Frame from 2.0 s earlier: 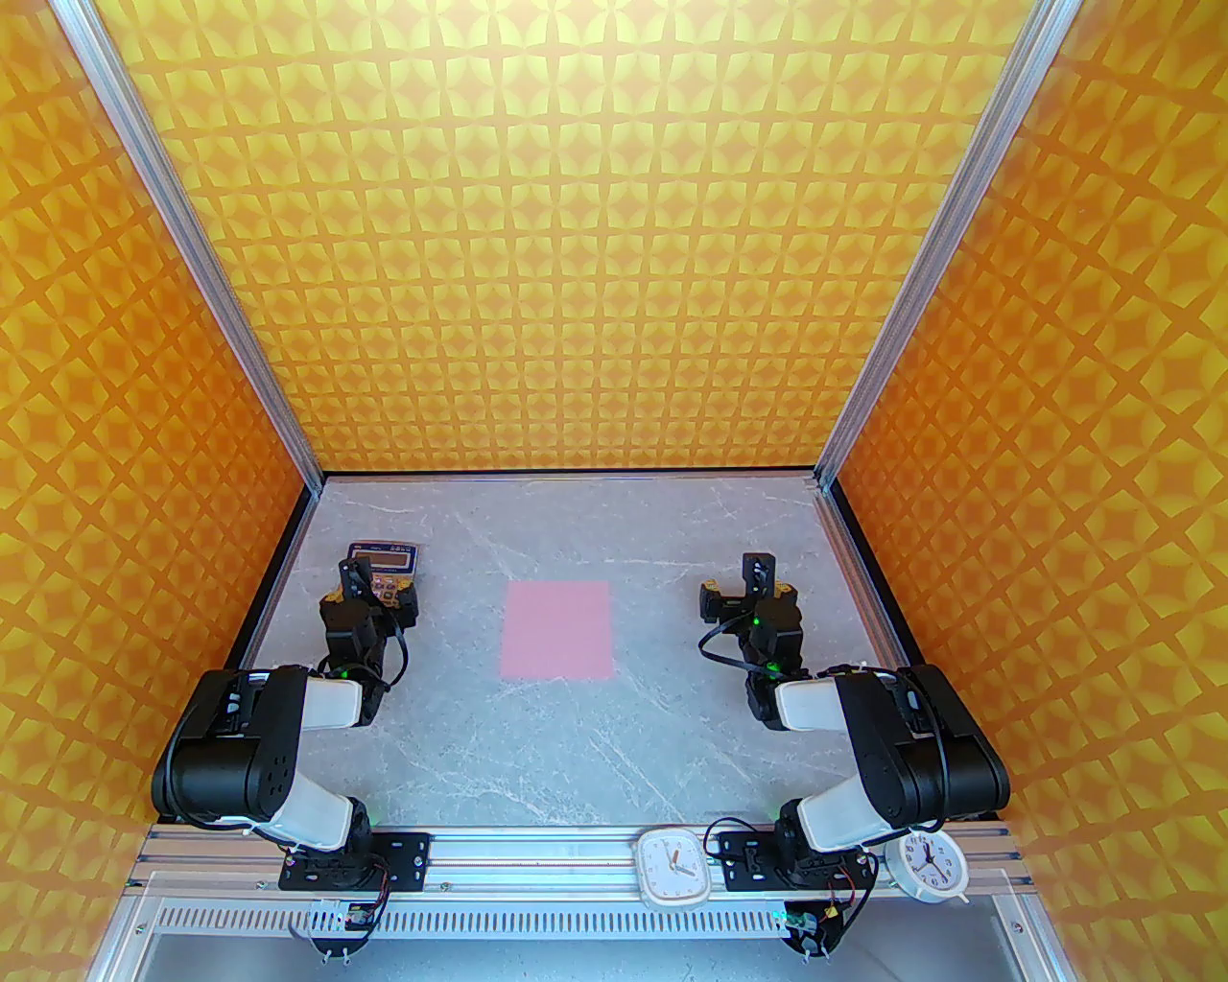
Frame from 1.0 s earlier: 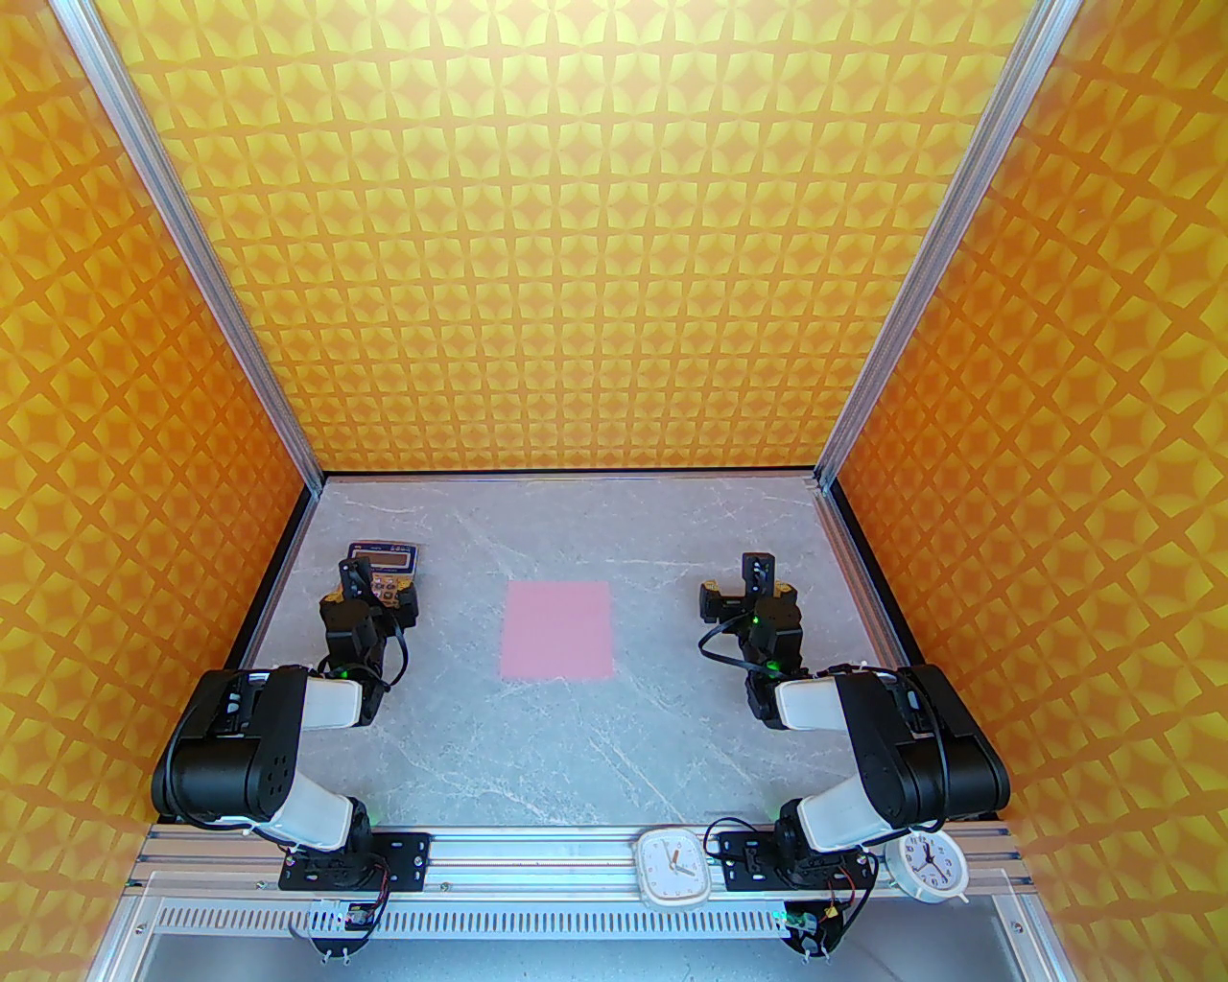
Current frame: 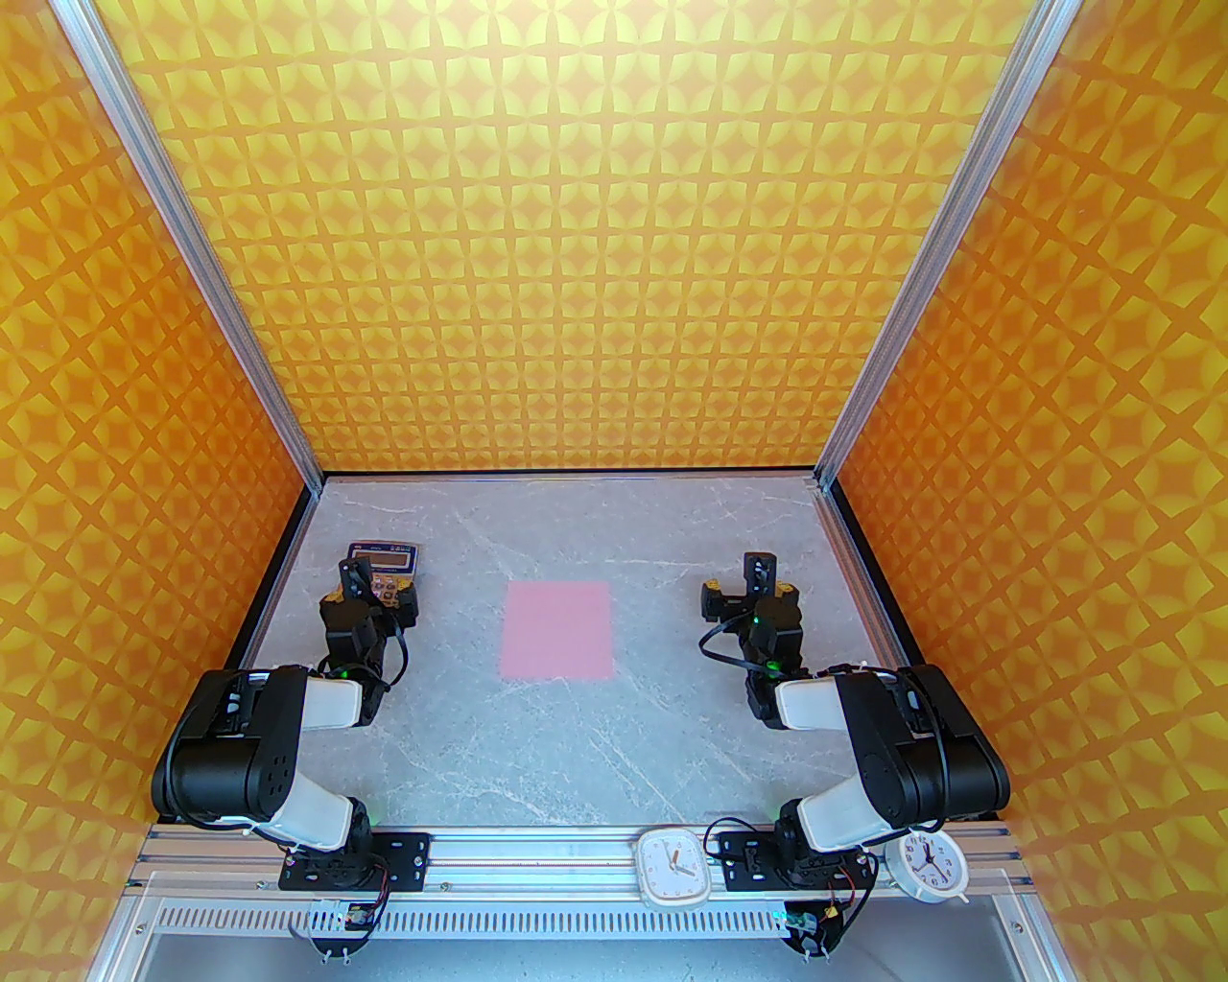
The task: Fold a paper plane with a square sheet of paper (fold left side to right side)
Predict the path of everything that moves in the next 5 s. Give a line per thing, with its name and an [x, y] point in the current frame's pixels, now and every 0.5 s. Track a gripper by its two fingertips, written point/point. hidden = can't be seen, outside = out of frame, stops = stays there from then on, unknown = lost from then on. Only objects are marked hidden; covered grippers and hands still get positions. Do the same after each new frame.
pink paper sheet: [556, 631] [556, 631] [556, 631] [556, 631] [556, 631] [587, 629] [606, 641] stops
left gripper: [338, 589]/[405, 579] [307, 552]/[374, 530] [336, 557]/[384, 547] [460, 592]/[486, 593] [556, 616]/[564, 618] [585, 606]/[593, 608] [578, 589]/[585, 591] [562, 598]/[569, 601] [568, 606]/[574, 610] stops
right gripper: [712, 583]/[783, 585] [742, 554]/[820, 574] [739, 549]/[806, 570] [709, 564]/[768, 576] [695, 575]/[750, 583] [697, 577]/[750, 585] [683, 593]/[706, 595] [648, 632]/[654, 624] stops

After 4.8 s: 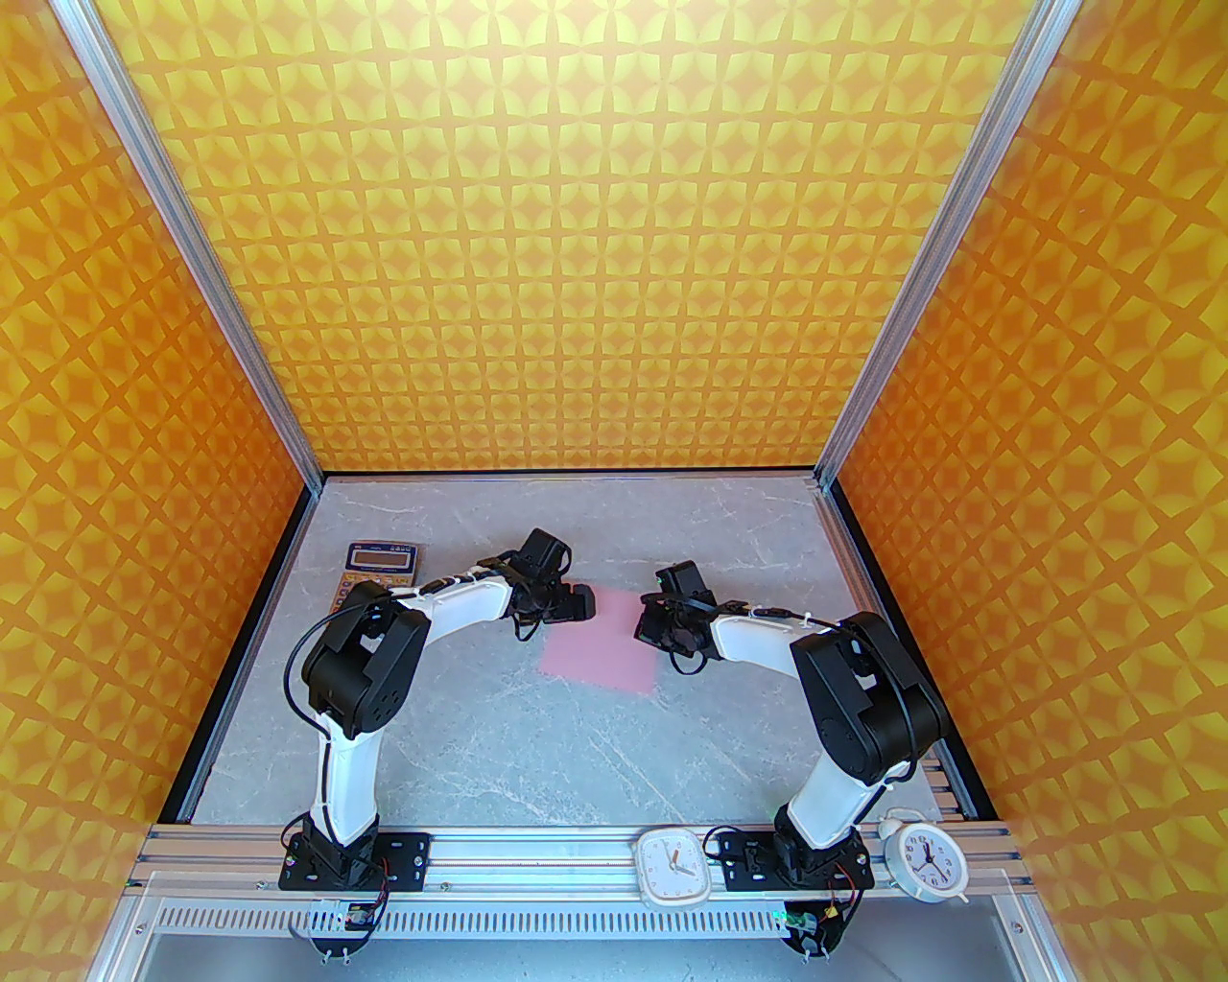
left gripper: [570, 606]/[576, 610] [571, 604]/[578, 608] [573, 601]/[580, 605] [574, 592]/[581, 598] [573, 583]/[583, 593] [570, 578]/[588, 594] [568, 572]/[597, 596] [570, 579]/[595, 604] [604, 589]/[618, 600] [602, 597]/[624, 596] [601, 605]/[629, 593]

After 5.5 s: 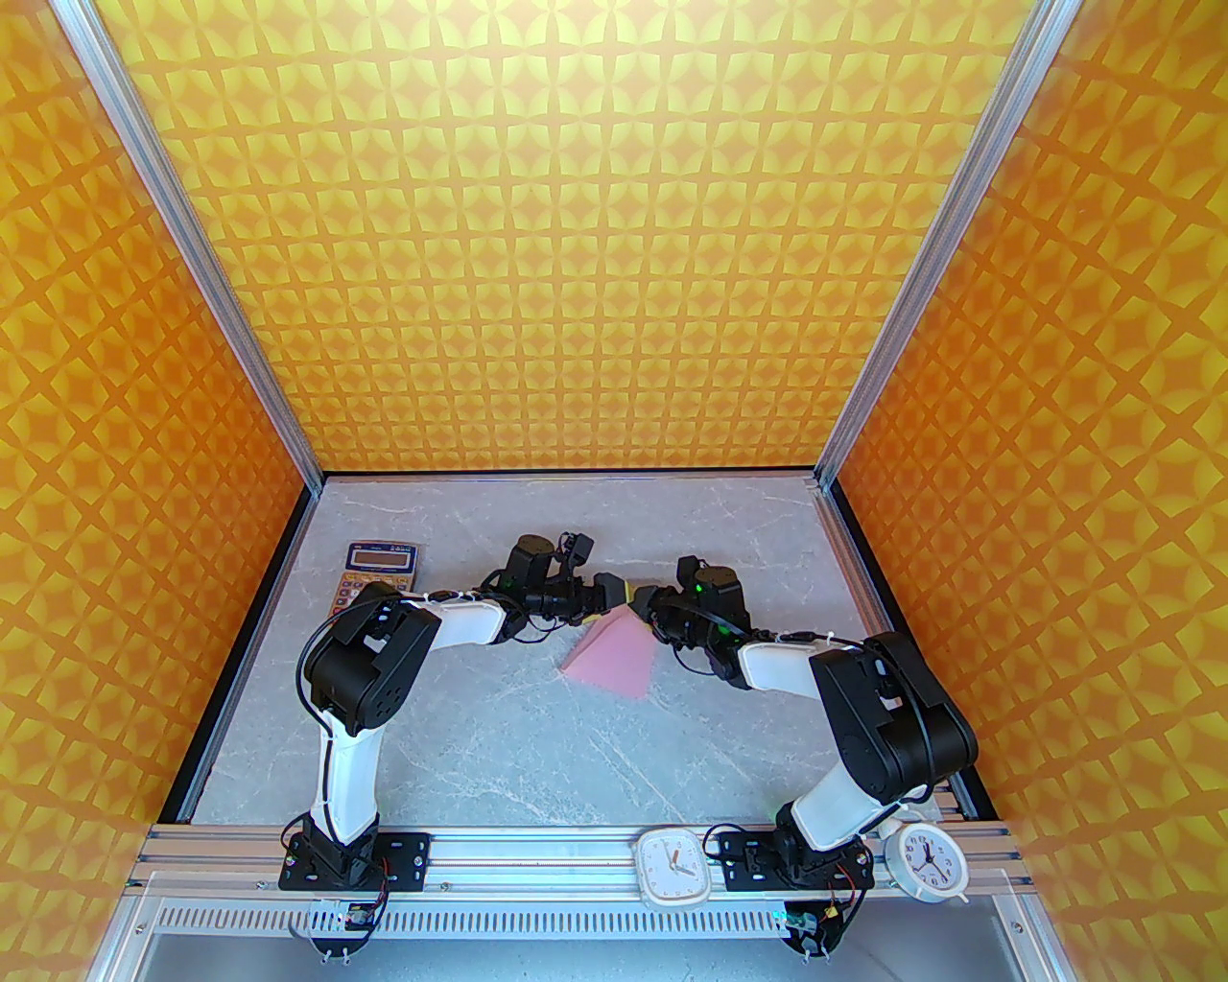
left gripper: [599, 614]/[635, 589] [601, 607]/[625, 597] [604, 600]/[614, 605] [616, 611]/[624, 618] [627, 624]/[635, 630] [624, 621]/[632, 627] [616, 610]/[623, 616] [621, 617]/[629, 623] [630, 629]/[637, 634] [631, 631]/[639, 637] [620, 617]/[627, 623]
right gripper: [627, 598]/[656, 629] [637, 600]/[662, 623] [647, 602]/[668, 617] [657, 607]/[670, 616] [663, 610]/[681, 625] [661, 614]/[680, 629] [657, 620]/[667, 626] [653, 613]/[668, 624] [649, 602]/[672, 624] [647, 608]/[667, 626] [648, 613]/[664, 627]

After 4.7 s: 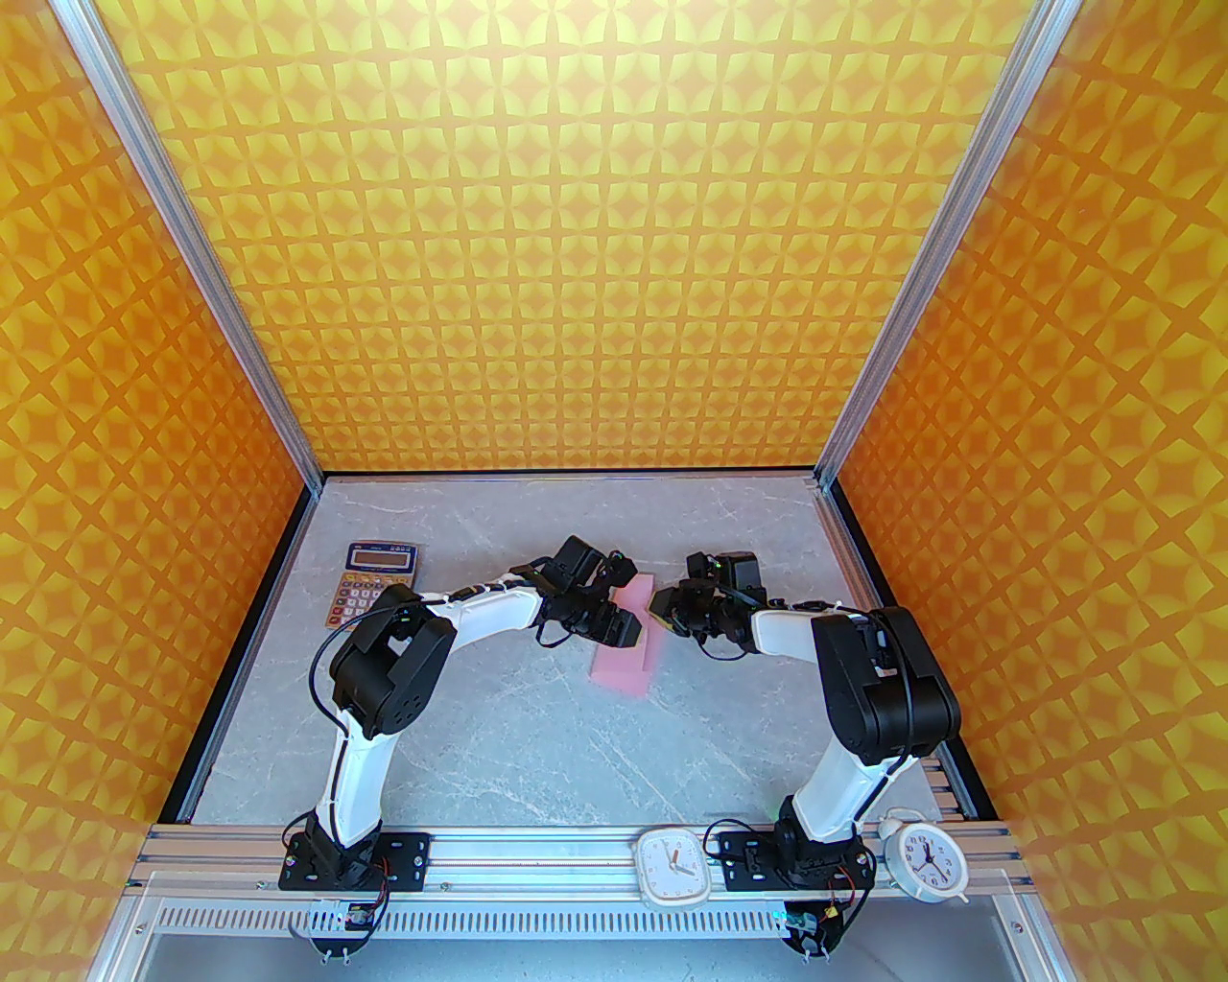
left gripper: [631, 631]/[639, 637] [612, 608]/[620, 614] [612, 616]/[620, 621] [618, 623]/[626, 629] [622, 631]/[629, 637] [626, 633]/[633, 639] [626, 634]/[633, 639] [626, 635]/[633, 641] [626, 635]/[634, 641] [627, 635]/[635, 641] [608, 618]/[616, 623]
right gripper: [647, 612]/[664, 627] [649, 614]/[664, 627] [656, 618]/[664, 625] [658, 618]/[666, 625] [672, 608]/[687, 623] [679, 623]/[691, 635] [681, 625]/[691, 635] [675, 630]/[683, 636] [662, 636]/[669, 640] [656, 640]/[664, 644] [652, 643]/[660, 646]

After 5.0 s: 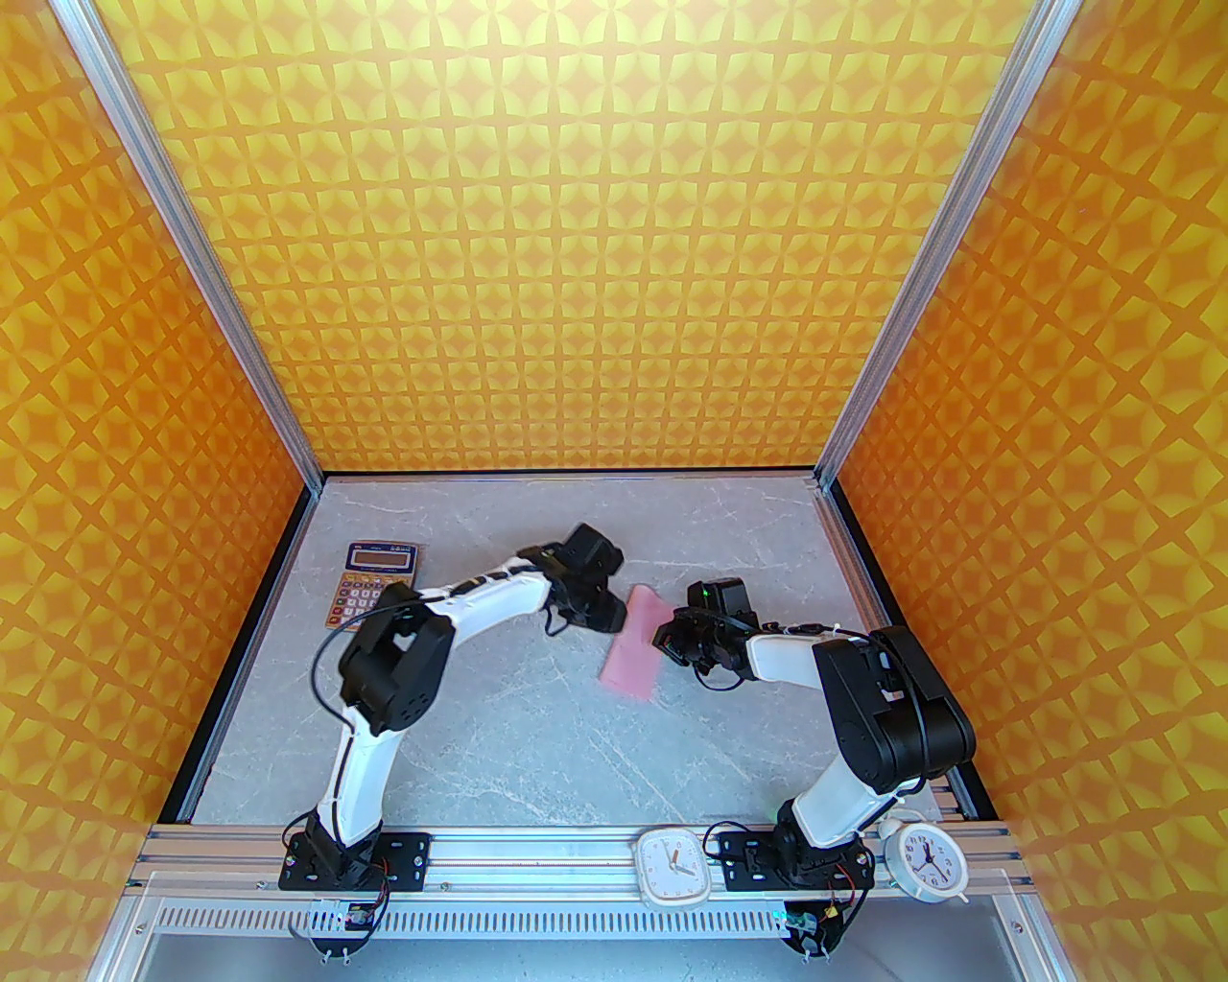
left gripper: [608, 618]/[616, 623] [614, 612]/[622, 618] [616, 623]/[623, 629] [613, 627]/[621, 633] [613, 621]/[621, 627] [623, 598]/[631, 604] [619, 603]/[627, 609] [617, 587]/[625, 593] [614, 579]/[622, 585] [627, 583]/[635, 589] [616, 596]/[624, 602]

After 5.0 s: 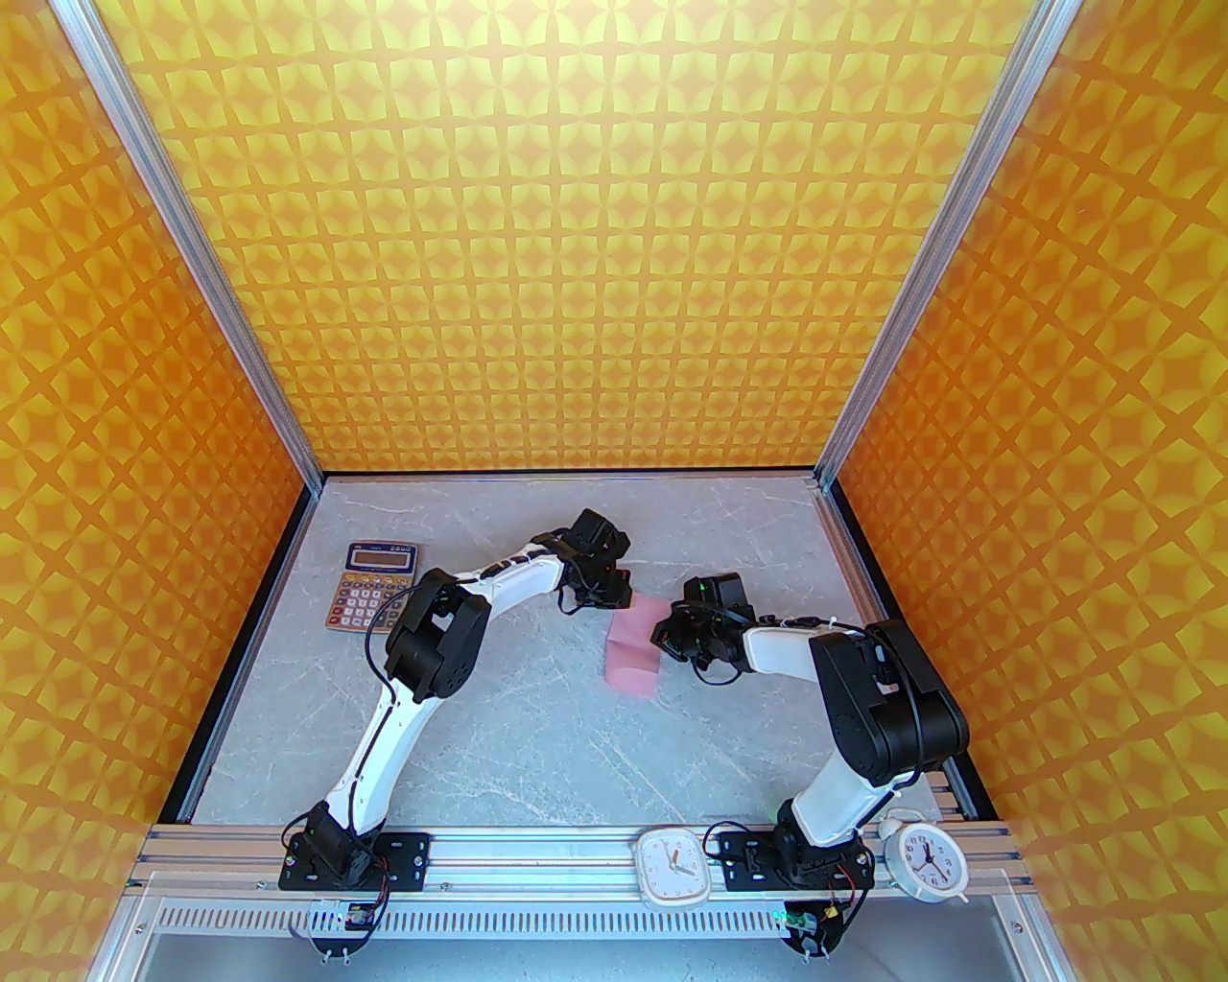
left gripper: [616, 596]/[624, 602] [610, 601]/[617, 607] [619, 636]/[627, 642] [614, 654]/[622, 660] [604, 667]/[612, 673] [602, 661]/[610, 667] [601, 650]/[609, 656] [598, 630]/[606, 636] [604, 607]/[612, 612] [609, 590]/[617, 596] [610, 585]/[618, 591]

